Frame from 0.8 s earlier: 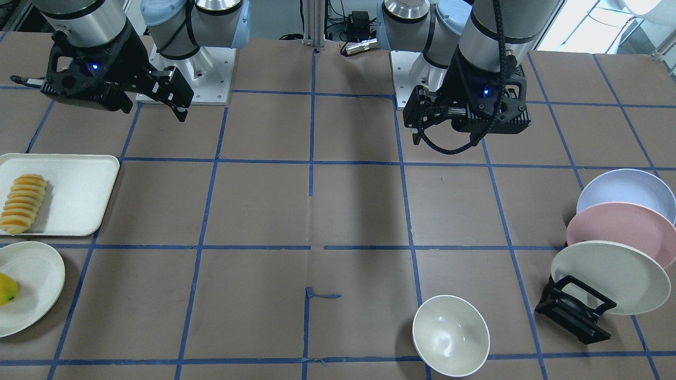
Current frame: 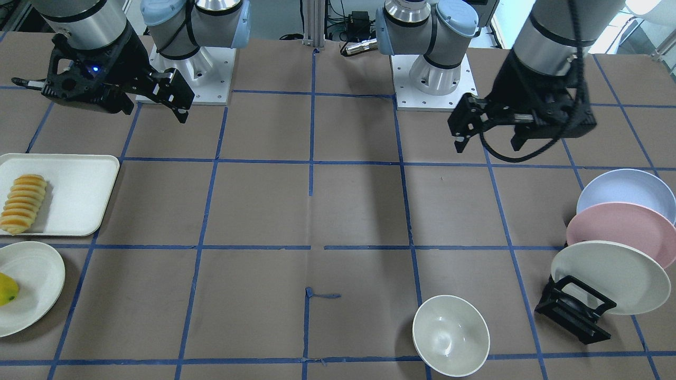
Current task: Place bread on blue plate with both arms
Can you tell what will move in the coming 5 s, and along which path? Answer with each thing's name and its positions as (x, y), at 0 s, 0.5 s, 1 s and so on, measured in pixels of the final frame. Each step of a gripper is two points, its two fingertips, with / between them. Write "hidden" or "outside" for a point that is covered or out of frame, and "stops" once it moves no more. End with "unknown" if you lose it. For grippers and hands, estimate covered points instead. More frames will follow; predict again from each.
ridged yellow bread loaf: (23, 204) (23, 204) (23, 204) (23, 204) (23, 204) (23, 204) (23, 204) (21, 200) (18, 192) (45, 189) (80, 187)
light blue plate: (627, 201) (627, 201) (627, 201) (627, 201) (627, 201) (627, 201) (629, 198) (629, 176) (627, 136) (553, 151) (464, 177)
robot's left gripper: (514, 147)/(462, 149) (606, 146)/(565, 160) (666, 148)/(642, 169) outside/(671, 186) outside/(658, 199) (667, 182)/(655, 192) (659, 184)/(659, 184) outside (674, 115)/(674, 115) (605, 104)/(605, 104) (530, 148)/(530, 148)
robot's right gripper: (184, 120)/(134, 112) (160, 136)/(112, 125) (80, 157)/(32, 149) (34, 181)/outside (16, 204)/outside (27, 210)/outside (38, 212)/(0, 213) (33, 213)/(16, 213) (21, 204)/(13, 203) (19, 188)/(13, 188) (48, 190)/(41, 190)

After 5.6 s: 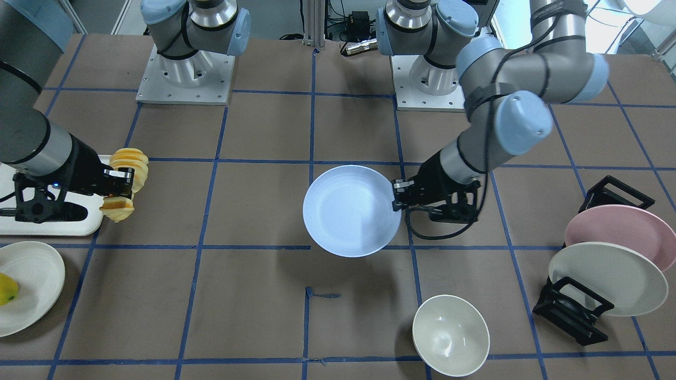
ridged yellow bread loaf: (124, 185) (171, 192) (216, 200) (257, 210) (298, 219) (329, 228) stops
light blue plate: (352, 210) (329, 221) (314, 229) stops
robot's left gripper: (399, 206)/(399, 206) (354, 224)/(354, 224) (378, 235)/(359, 233) (428, 186)/(384, 184) (452, 141)/(402, 139) stops
robot's right gripper: (128, 196)/(122, 196) (178, 195)/(172, 195) (224, 214)/(218, 214) (288, 224)/(282, 224) (321, 228)/(316, 228) (328, 238)/(323, 237) (337, 237)/(307, 236) (316, 227)/(277, 224) (245, 191)/(200, 188) (181, 145)/(130, 141) (165, 137)/(112, 131)

